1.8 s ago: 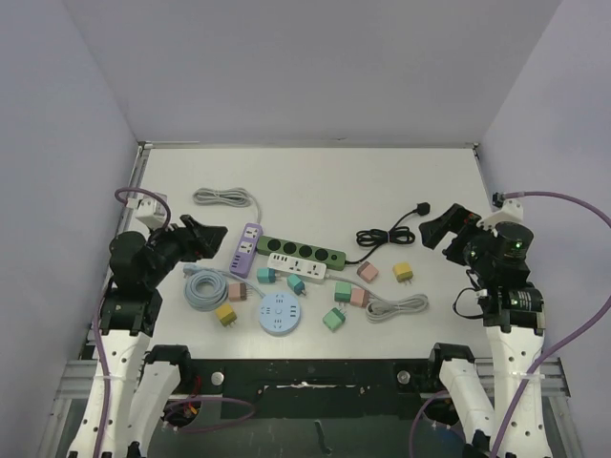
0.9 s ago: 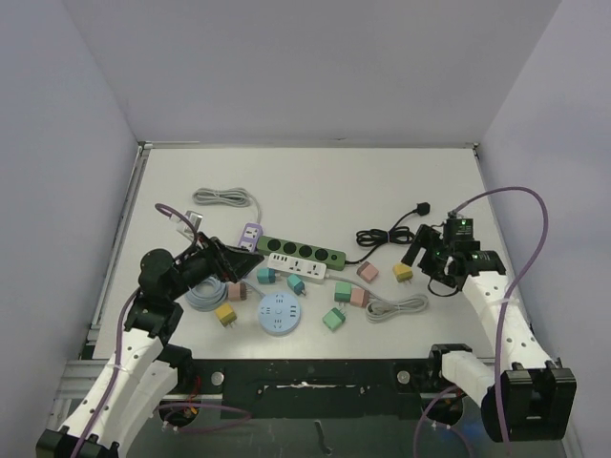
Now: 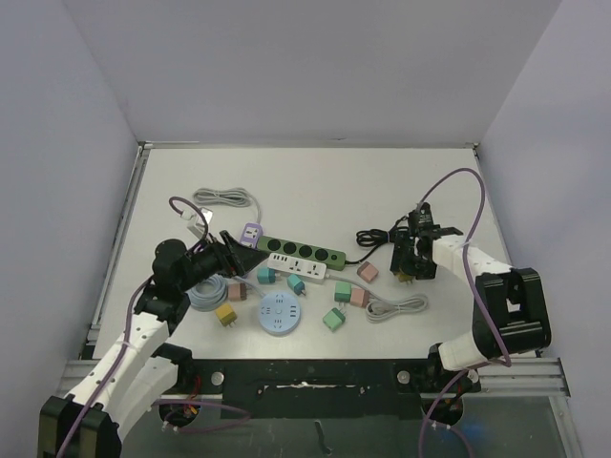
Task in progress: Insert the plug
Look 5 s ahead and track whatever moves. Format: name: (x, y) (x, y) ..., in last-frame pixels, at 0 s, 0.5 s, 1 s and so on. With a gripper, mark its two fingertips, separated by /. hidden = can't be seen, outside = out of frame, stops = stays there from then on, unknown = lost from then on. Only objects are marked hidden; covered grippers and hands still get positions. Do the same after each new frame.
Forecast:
yellow plug adapter: (404, 273) (394, 252) (356, 243) (322, 235) (312, 231) (307, 228) (306, 229) (308, 231) (307, 234) (307, 242) (297, 232)
robot's left gripper: (256, 254)/(268, 253) (264, 255)/(277, 253) (295, 254)/(310, 254) (309, 241)/(323, 244) (309, 235)/(317, 238) (309, 234)/(312, 235) (304, 236)/(305, 238) (307, 239)/(307, 240) (306, 239)/(306, 241) (265, 236)/(279, 235) (218, 244)/(240, 244)
robot's right gripper: (395, 273)/(413, 277) (388, 250)/(399, 257) (339, 240)/(347, 249) (317, 238)/(324, 248) (304, 229)/(312, 240) (306, 223)/(322, 238) (315, 223)/(328, 223) (311, 228)/(312, 225) (309, 230)/(309, 228) (313, 241)/(316, 239) (313, 226)/(318, 223)

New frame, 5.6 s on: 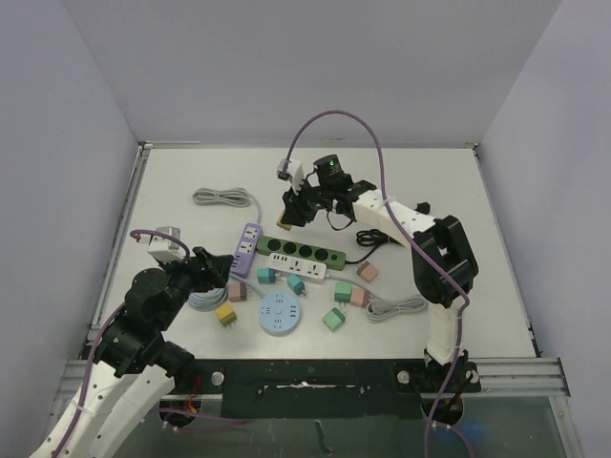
yellow plug adapter: (285, 220) (278, 229) (275, 231) (274, 232) (273, 233) (274, 235) (276, 236) (275, 236) (275, 236) (275, 236) hidden
robot's left gripper: (209, 257)/(231, 256) (208, 258)/(230, 256) (205, 258)/(228, 256) (203, 258)/(226, 255) (202, 258)/(224, 255) (201, 258)/(223, 255) stops
robot's right gripper: (280, 220)/(283, 215) (273, 231)/(275, 226) (271, 234)/(272, 228) (268, 238)/(269, 231) (270, 239)/(271, 233) (274, 240)/(277, 233) (277, 243)/(282, 233) stops

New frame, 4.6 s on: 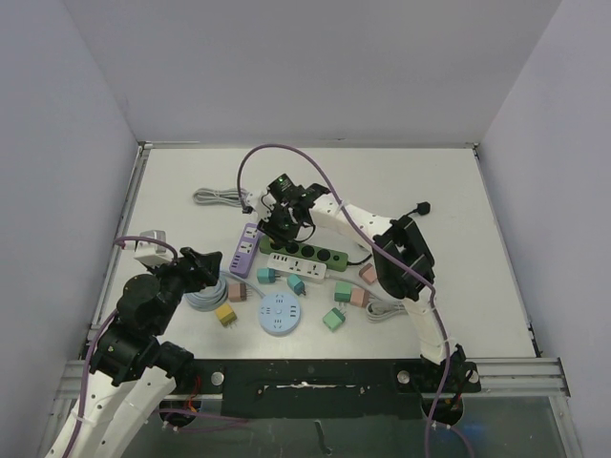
yellow plug adapter: (275, 236) hidden hidden hidden hidden hidden (288, 218) stops
teal plug adapter: (296, 284) (296, 284) (296, 284) (296, 284) (296, 284) (296, 284) (296, 284) (296, 284) (296, 284) (296, 282) (288, 240)
robot's left gripper: (196, 257)/(219, 253) (197, 257)/(219, 253) (196, 256)/(219, 253) (196, 256)/(219, 253) (196, 256)/(218, 253) (198, 257)/(220, 253) (209, 260)/(231, 256) (215, 259)/(236, 255) (217, 262)/(238, 257) (222, 262)/(242, 257) (245, 253)/(260, 251)
robot's right gripper: (278, 246)/(281, 240) (279, 249)/(286, 235) (274, 244)/(282, 229) (276, 242)/(278, 236) (276, 245)/(279, 239) (277, 237)/(281, 231) (288, 226)/(305, 211) (288, 266)/(303, 254) (286, 284)/(297, 276) (287, 281)/(292, 277) (291, 232)/(297, 229)

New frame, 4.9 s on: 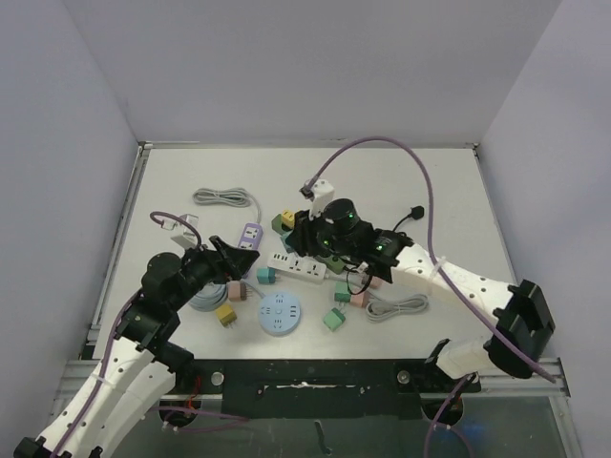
teal plug adapter: (289, 241) (277, 232) (270, 233) (276, 237) (281, 255) (276, 264) (282, 256) (303, 240) (309, 229) (305, 226) (303, 223)
robot's left gripper: (241, 254)/(257, 252) (268, 242)/(273, 242) (270, 239)/(270, 240) (275, 245)/(276, 247) (277, 257)/(279, 263) (274, 268)/(276, 274) (270, 263)/(275, 274) (227, 255)/(246, 258) (216, 256)/(236, 257) stops
robot's right gripper: (288, 240)/(294, 237) (282, 225)/(286, 223) (275, 230)/(277, 228) (273, 243)/(281, 235) (279, 271)/(280, 257) (278, 273)/(277, 261) (276, 272)/(276, 265) (310, 235)/(314, 230) (304, 232)/(309, 229) (299, 228)/(304, 224) (299, 229)/(303, 225)

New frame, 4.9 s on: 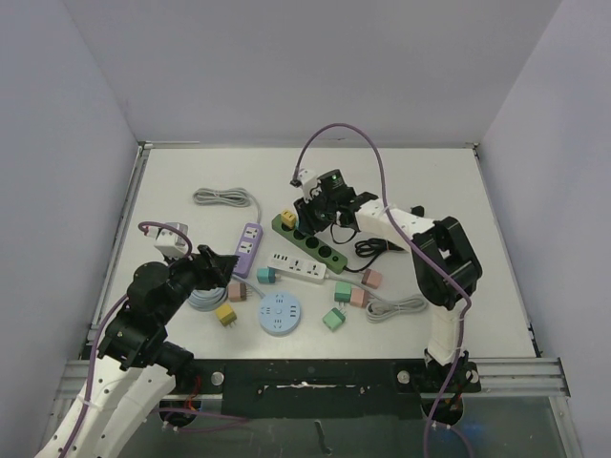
robot's left gripper: (215, 256)/(235, 257) (215, 256)/(235, 257) (215, 256)/(235, 257) (215, 256)/(235, 257) (215, 257)/(235, 257) (215, 257)/(235, 257) (216, 257)/(236, 257) (226, 260)/(245, 260) (232, 258)/(250, 257) (232, 258)/(250, 257) (242, 248)/(259, 249)
robot's right gripper: (299, 229)/(304, 225) (298, 231)/(303, 226) (297, 232)/(305, 227) (296, 232)/(303, 227) (299, 234)/(304, 230) (298, 236)/(304, 232) (295, 225)/(313, 215) (312, 271)/(332, 262) (320, 322)/(339, 313) (323, 323)/(338, 316) (309, 300)/(323, 295)

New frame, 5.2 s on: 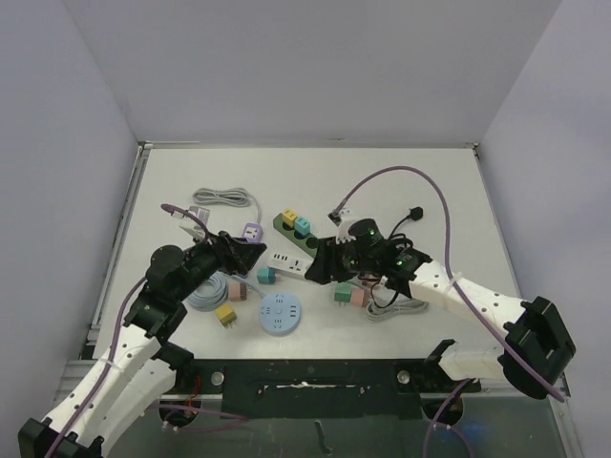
green plug adapter: hidden (311, 234) (308, 236) (306, 238) (305, 240) (299, 240) (298, 243) hidden hidden hidden hidden
robot's left gripper: (249, 240)/(264, 244) (281, 232)/(292, 254) (303, 235)/(310, 261) (305, 230)/(314, 253) (305, 235)/(311, 250) (298, 234)/(306, 247) (298, 238)/(305, 250) (280, 224)/(298, 242) (223, 238)/(244, 234) (220, 256)/(241, 253) (226, 260)/(247, 257)
robot's right gripper: (306, 276)/(318, 273) (307, 237)/(311, 237) (305, 240)/(308, 241) (303, 242)/(305, 243) (301, 242)/(310, 244) (298, 243)/(313, 240) (293, 247)/(302, 246) (302, 240)/(308, 238) (329, 234)/(334, 231) (323, 240)/(328, 237) (315, 232)/(319, 229)

